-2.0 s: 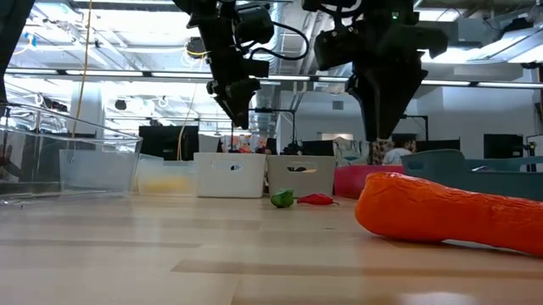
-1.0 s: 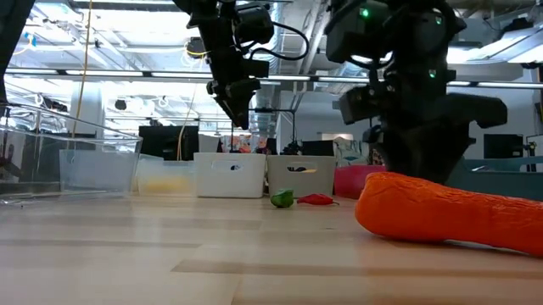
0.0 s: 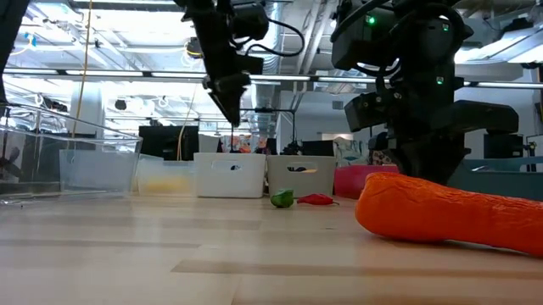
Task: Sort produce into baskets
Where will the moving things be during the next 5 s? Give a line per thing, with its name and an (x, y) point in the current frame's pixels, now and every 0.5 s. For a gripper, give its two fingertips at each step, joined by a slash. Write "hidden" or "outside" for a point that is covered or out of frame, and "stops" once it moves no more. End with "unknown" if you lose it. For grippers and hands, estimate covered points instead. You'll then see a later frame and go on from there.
green pepper: (282, 199) (282, 199) (282, 199) (282, 199) (282, 199) (282, 199) (282, 199) (282, 199) (282, 199) (279, 198) (270, 175)
robot's left gripper: (234, 122)/(238, 125) (202, 83)/(205, 83) (180, 39)/(184, 33) (182, 21)/(184, 13) (193, 27)/(194, 19) (229, 71)/(229, 71) (263, 117)/(272, 118) (273, 177)/(287, 183) (277, 200)/(291, 208) (280, 201)/(285, 205) (271, 181)/(273, 184)
robot's right gripper: (419, 216)/(413, 214) (366, 181)/(362, 181) (250, 113)/(251, 114) (241, 98)/(244, 99) (249, 103)/(257, 107) (292, 43)/(295, 49) outside/(339, 0) outside outside/(360, 9) (378, 30)/(364, 51) (399, 19)/(384, 38)

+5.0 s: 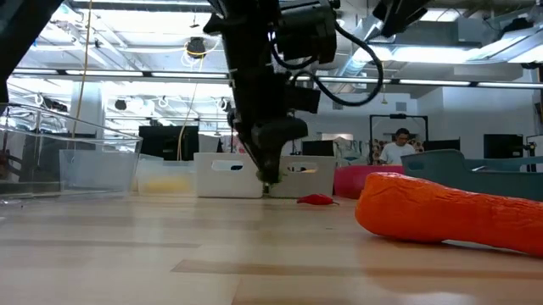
green pepper: (270, 175) (256, 112) hidden hidden hidden hidden hidden hidden hidden hidden hidden
orange carrot: (454, 214) (454, 214) (454, 214) (454, 214) (454, 214) (454, 214) (454, 214) (451, 213) (378, 173) (279, 100) (211, 39)
robot's left gripper: (271, 181)/(273, 184) (258, 118)/(260, 121) (241, 127)/(243, 129) (236, 125)/(242, 131) (236, 125)/(241, 131) (237, 127)/(243, 132) (237, 127)/(243, 132) (236, 125)/(240, 130) (210, 71)/(206, 70) (196, 5)/outside outside
robot's right gripper: (399, 19)/(384, 38) (416, 16)/(404, 36) (419, 12)/(406, 35) (418, 2)/(408, 41) (464, 33)/(445, 79) outside/(511, 178) (540, 183)/(486, 202) (539, 266)/(495, 256) (397, 196)/(393, 198) (246, 91)/(249, 99) (213, 53)/(217, 61)

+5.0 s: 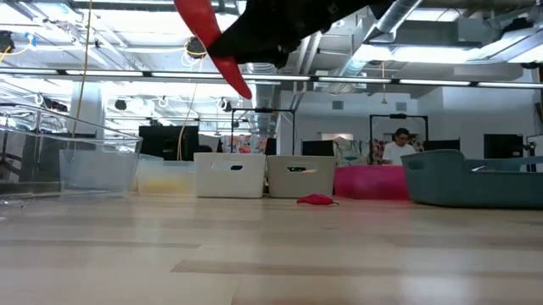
orange carrot: (211, 39) (211, 38) (211, 38) (211, 38) (197, 37) (167, 34) (137, 31) (112, 32) (78, 62) (55, 105) (42, 145)
robot's left gripper: outside outside (199, 20)/outside (208, 30)/(201, 11) (206, 28)/(202, 14) (145, 49)/(137, 39) (134, 31)/(127, 20) (127, 14)/(125, 3) (84, 57)/(80, 50) (51, 91)/(36, 84) (43, 90)/(28, 82)
robot's right gripper: (213, 53)/(217, 61) (211, 50)/(215, 57) (211, 49)/(215, 56) (211, 49)/(214, 56) (210, 47)/(215, 60) (227, 58)/(234, 76) (245, 77)/(249, 91) (280, 107)/(278, 116) (311, 106)/(303, 116) (390, 93)/(374, 106) (493, 98)/(502, 98)

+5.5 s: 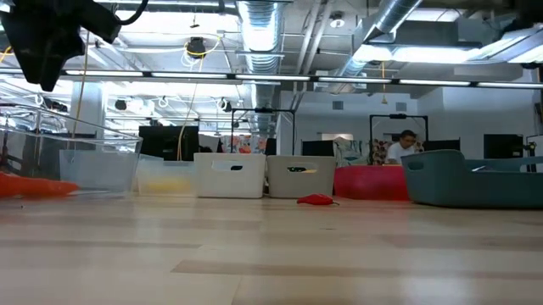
orange carrot: hidden hidden hidden hidden (524, 196) (358, 139) (252, 70) (226, 34) (226, 25) (226, 23) (218, 24)
robot's left gripper: (48, 91)/(34, 84) (50, 91)/(36, 85) (49, 91)/(36, 85) (61, 92)/(49, 86) (121, 86)/(110, 74) (186, 49)/(174, 30) (196, 39)/(185, 19) (211, 17)/outside (218, 7)/outside outside outside
robot's right gripper: outside outside outside outside outside (383, 164)/(395, 175) (241, 71)/(249, 82) (226, 45)/(235, 54) (223, 30)/(232, 39) stops

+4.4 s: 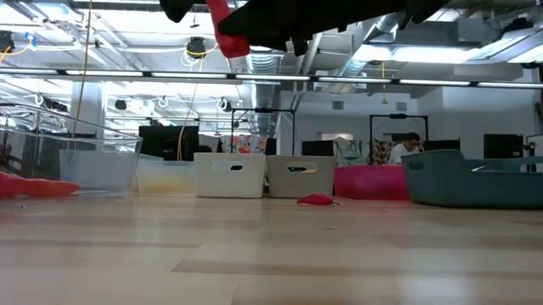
orange carrot: (226, 23) (226, 23) (185, 30) (73, 39) (44, 170) (47, 187) stops
red chili pepper: (316, 200) (316, 200) (316, 200) (316, 200) (316, 200) (316, 200) (316, 200) (315, 200) (277, 168) (229, 107) (237, 109)
robot's left gripper: (218, 0)/outside outside (189, 6)/(187, 1) (89, 28)/(87, 23) (67, 58)/(59, 49) (71, 67)/(62, 59) (71, 67)/(62, 59) (74, 67)/(64, 58) (100, 40)/(93, 27) outside outside
robot's right gripper: (223, 30)/(232, 39) (223, 30)/(232, 40) (221, 34)/(236, 50) (238, 88)/(252, 95) (272, 141)/(284, 141) (307, 173)/(315, 171) (312, 194)/(319, 190) (316, 206)/(318, 205) (280, 173)/(283, 174) (229, 108)/(232, 110) (237, 110)/(240, 111)

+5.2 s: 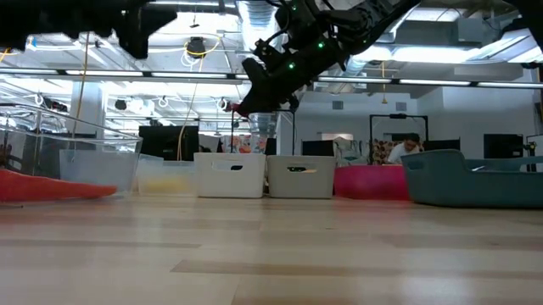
robot's left gripper: (177, 8)/outside (166, 46)/(153, 35) (157, 61)/(148, 53) (142, 71)/(134, 64) (142, 71)/(134, 65) stops
robot's right gripper: (240, 111)/(243, 112) (238, 110)/(247, 114) (238, 98)/(249, 103) (304, 13)/(310, 22) (373, 52)/(376, 65) (412, 69)/(410, 84) (415, 89)/(413, 102) (414, 95)/(412, 105) stops

